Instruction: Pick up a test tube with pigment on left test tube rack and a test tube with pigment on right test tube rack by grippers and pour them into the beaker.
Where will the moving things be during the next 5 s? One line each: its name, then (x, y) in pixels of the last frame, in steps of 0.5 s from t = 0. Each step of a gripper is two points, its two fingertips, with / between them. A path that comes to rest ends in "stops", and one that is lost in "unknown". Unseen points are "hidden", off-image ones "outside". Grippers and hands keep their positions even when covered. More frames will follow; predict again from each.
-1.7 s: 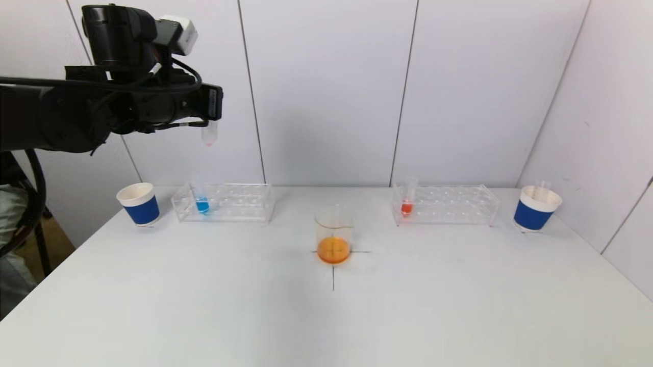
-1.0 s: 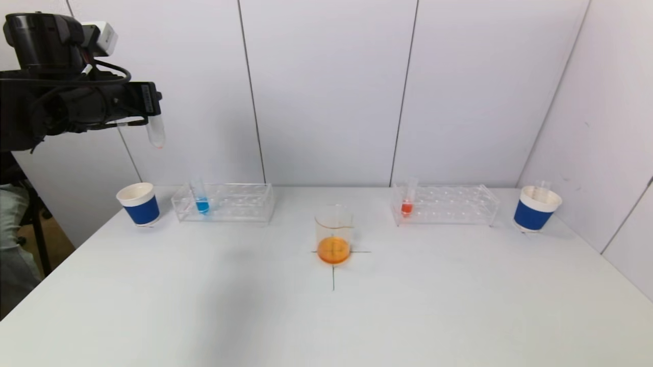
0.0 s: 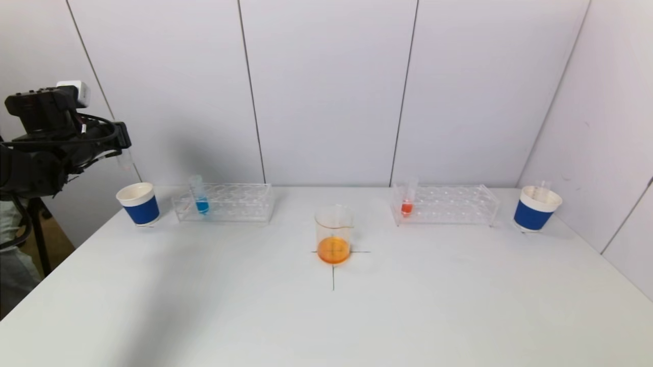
clear test tube: (120, 147) (127, 162) (133, 177) (136, 186) (137, 189) (137, 190) (137, 190) (138, 192) (142, 198) stops
robot's left gripper: (107, 124)/(117, 123) (111, 143)/(121, 142) (118, 154)/(128, 153) (120, 162)/(129, 161) (120, 166)/(129, 165) (120, 166)/(130, 165) (121, 166)/(130, 165) (120, 165)/(131, 164) (109, 167)/(143, 164) (106, 167)/(147, 163) (102, 155)/(145, 152)

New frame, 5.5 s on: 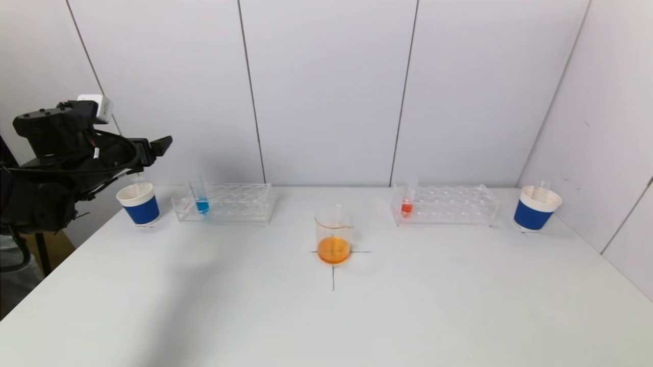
robot's left gripper: (117, 134)/(163, 133) (105, 138)/(157, 139) (69, 166)/(128, 167) (38, 217)/(91, 213) outside/(47, 282) outside outside outside outside outside outside

